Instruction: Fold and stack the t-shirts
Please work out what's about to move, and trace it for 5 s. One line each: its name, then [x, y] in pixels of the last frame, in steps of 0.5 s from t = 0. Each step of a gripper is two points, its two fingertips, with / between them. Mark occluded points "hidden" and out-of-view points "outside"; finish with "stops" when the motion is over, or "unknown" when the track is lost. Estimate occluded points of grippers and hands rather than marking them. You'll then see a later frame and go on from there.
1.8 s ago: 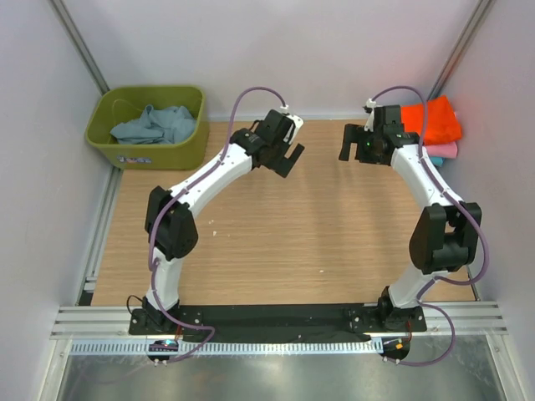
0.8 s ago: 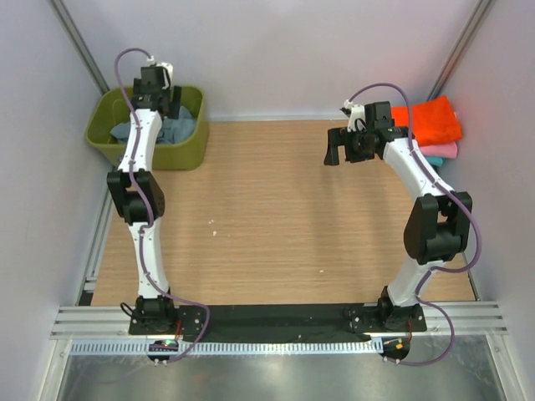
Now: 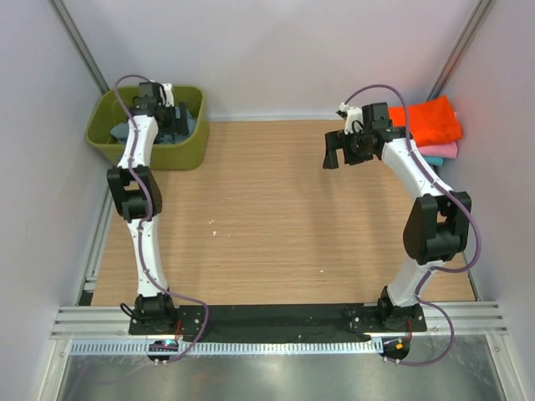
blue-grey t-shirt: [156, 127] [156, 127] [168, 113] [225, 98] [277, 153] [294, 202] stops
robot's left gripper: [165, 134]/[188, 133] [184, 146]/[187, 145] [177, 108]/[178, 108] [219, 38]/[220, 39] [215, 89]/[240, 99] [218, 189]/[236, 196] [222, 190]/[239, 202] [209, 187]/[229, 199] [199, 180]/[220, 188] stops
robot's right gripper: [324, 167]/[347, 161] [319, 170]/[341, 163] [318, 158]/[341, 149] [324, 167]/[348, 157] [339, 171]/[365, 161] [334, 227]/[347, 209] [307, 220]/[317, 201] [290, 180]/[305, 163] [283, 143]/[301, 133] [263, 160]/[278, 153] [258, 166]/[272, 160]

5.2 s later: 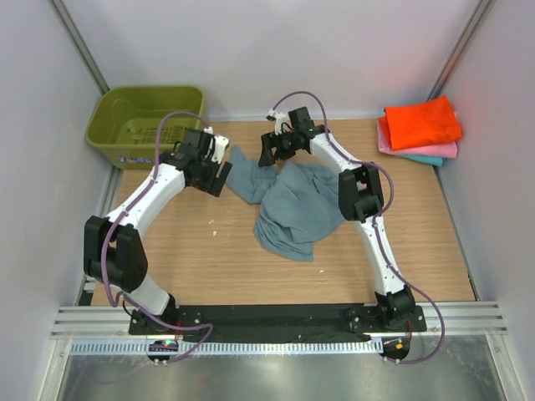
blue-grey t-shirt: [294, 202] [294, 202] [296, 199] [309, 179] [308, 174] [310, 175] [309, 184] [299, 221] stops
robot's left gripper: [197, 182]/[219, 192] [197, 183]/[218, 192] [196, 184]/[218, 194] [206, 170]/[227, 178] [256, 201]/[270, 200] [271, 210]/[275, 209] [252, 162]/[253, 162] [231, 206]/[241, 212] [204, 215]/[213, 227] [199, 212]/[209, 221] [206, 212]/[214, 218]
robot's right gripper: [259, 166]/[272, 160] [260, 168]/[269, 164] [264, 168]/[264, 168] [296, 101]/[296, 101] [318, 90]/[319, 90] [335, 86]/[335, 86] [376, 84]/[376, 84] [368, 160]/[368, 160] [358, 167]/[358, 167] stops

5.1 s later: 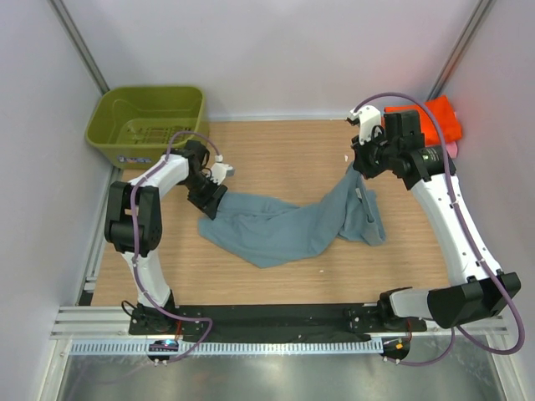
robot's left gripper: [206, 212]/[214, 218] [203, 219]/[212, 225] [201, 221]/[209, 226] [199, 221]/[205, 224] [202, 223]/[202, 223] [211, 203]/[211, 203] [212, 209]/[212, 209] [212, 213]/[212, 213] [212, 216]/[212, 216] [212, 215]/[212, 215] [216, 215]/[217, 215]
robot's right gripper: [356, 166]/[356, 166] [355, 165]/[356, 165] [355, 165]/[355, 165] [355, 164]/[355, 164] [354, 184]/[354, 184] [339, 195]/[353, 189] [375, 169]/[386, 177] [359, 176]/[369, 186] [347, 172]/[358, 178] [346, 190]/[357, 195] [351, 203]/[358, 207]

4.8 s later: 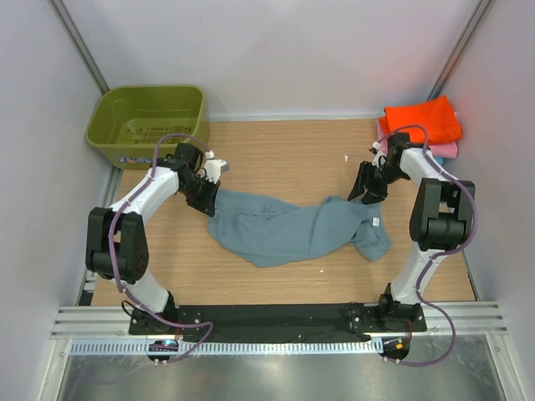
blue-grey t-shirt: [299, 228] [300, 226] [305, 186] [317, 189] [323, 191] stops
robot's right gripper: [349, 199]/[359, 204] [358, 188]/[358, 188] [370, 141]/[370, 141] [350, 177]/[362, 181] [379, 181]/[390, 187] [380, 185]/[389, 191] [383, 179]/[385, 181] [380, 183]/[385, 187] [381, 183]/[386, 186] [382, 184]/[388, 188] [386, 182]/[386, 182]

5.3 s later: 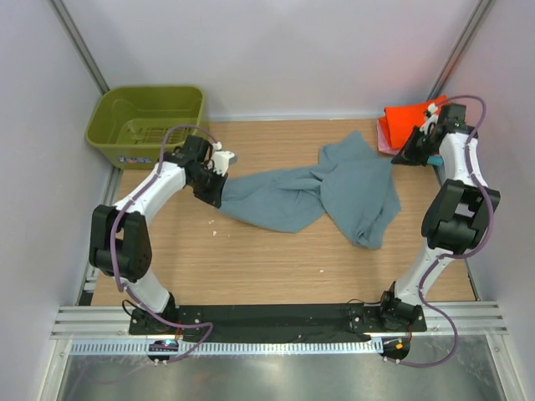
blue-grey t-shirt: [323, 190] [326, 162] [326, 135] [327, 139] [321, 178] [328, 203] [320, 186] [306, 130] [321, 146] [314, 195] [318, 211]
robot's left gripper: [219, 205]/[220, 205] [216, 137]/[216, 137] [207, 82]/[207, 82] [152, 61]/[152, 61] [78, 45]/[79, 45] [176, 54]/[176, 54] [206, 109]/[207, 110] [183, 77]/[183, 77] [124, 76]/[125, 76] [67, 59]/[68, 59] [180, 97]/[180, 97]
robot's right gripper: [394, 162]/[394, 162] [422, 102]/[422, 102] [460, 52]/[460, 52] [505, 54]/[505, 54] outside outside [410, 70]/[410, 70] [440, 25]/[440, 25] [533, 53]/[533, 53] outside [447, 31]/[447, 31]

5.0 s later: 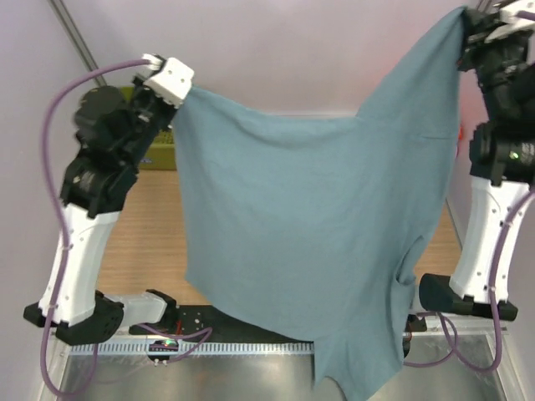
blue-grey t-shirt: [319, 209] [307, 233] [297, 246] [293, 239] [293, 226] [293, 214] [293, 207] [294, 204] [289, 204] [282, 207] [281, 211]
robot's left gripper: [169, 83]/[169, 83] [209, 177]/[209, 177] [213, 168]/[213, 168] [206, 151]/[206, 151] [209, 141]/[209, 141] [209, 138]/[209, 138] [210, 126]/[210, 126] [210, 126]/[210, 126] [208, 121]/[209, 121] [197, 119]/[198, 119] [206, 130]/[206, 130]
robot's right gripper: [470, 9]/[470, 9] [368, 121]/[368, 121] [352, 109]/[352, 109] [346, 104]/[346, 104] [356, 88]/[356, 88] [355, 89]/[355, 89] [363, 90]/[363, 90] [369, 73]/[369, 73] [367, 85]/[367, 85] [369, 109]/[369, 109] [368, 125]/[368, 125]

